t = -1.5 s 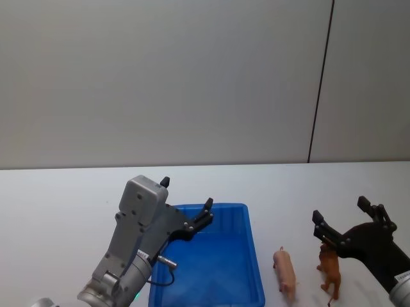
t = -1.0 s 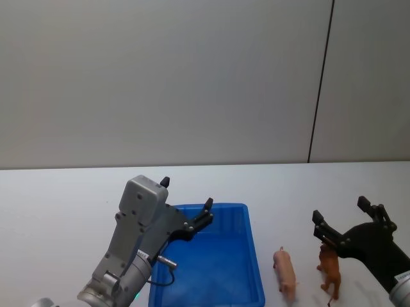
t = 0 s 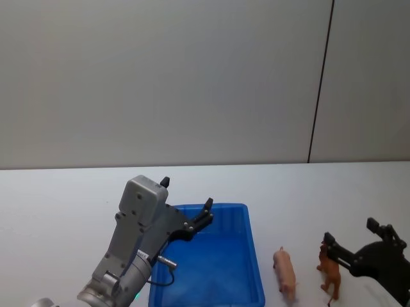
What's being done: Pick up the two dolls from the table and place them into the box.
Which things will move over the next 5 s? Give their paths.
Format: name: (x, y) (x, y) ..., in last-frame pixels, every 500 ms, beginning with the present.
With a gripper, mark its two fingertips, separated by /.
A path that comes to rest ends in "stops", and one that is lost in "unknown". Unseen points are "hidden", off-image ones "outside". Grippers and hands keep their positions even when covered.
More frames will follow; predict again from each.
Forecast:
brown toy lion: (329, 266) (329, 266) (329, 266) (329, 266) (329, 258) (321, 223) (280, 228) (232, 242) (189, 274) stops
robot's right gripper: (326, 236)/(367, 222) (325, 259)/(364, 245) (317, 272)/(354, 260) (315, 275)/(339, 270) (323, 269)/(335, 267) (318, 236)/(329, 233) (283, 211)/(295, 207) (227, 220)/(242, 212) (214, 232)/(244, 216) (246, 231)/(279, 214) (271, 254)/(306, 238)

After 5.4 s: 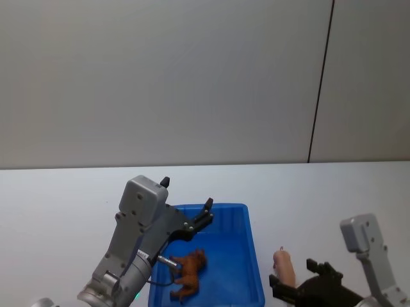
pink toy pig: (284, 274) (284, 274) (284, 270) (281, 247) (265, 212) (199, 259) (213, 286) stops
robot's left gripper: (166, 180)/(207, 200) (166, 180)/(207, 200) (166, 180)/(207, 200) (166, 180)/(207, 200) (166, 180)/(207, 200) (166, 180)/(207, 200) (166, 180)/(207, 200) (166, 180)/(207, 200) (156, 187)/(197, 207) (129, 217)/(171, 235) (104, 247)/(146, 262)
robot's right gripper: (271, 280)/(306, 264) (269, 289)/(304, 275) (275, 281)/(295, 273) (278, 259)/(291, 254) (259, 221)/(273, 214) (228, 224)/(251, 212) (233, 232)/(267, 214) (265, 237)/(299, 217) (276, 239)/(310, 218) (279, 239)/(314, 219) (280, 239)/(315, 219)

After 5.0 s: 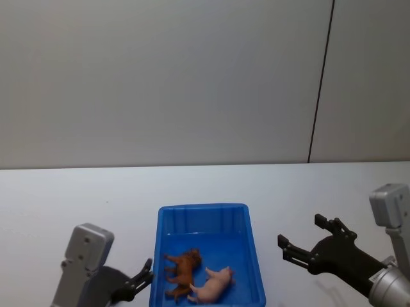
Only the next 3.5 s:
round blue toy: hidden (111, 289) (111, 289) (111, 287) (114, 278) (123, 255) (149, 246) (176, 283)
robot's left gripper: (104, 247)/(146, 262) (79, 263)/(121, 276) (80, 273)/(121, 286) (89, 277)/(125, 290) (107, 278)/(128, 287) (110, 243)/(127, 251) (148, 204)/(172, 220) (187, 183)/(220, 210)

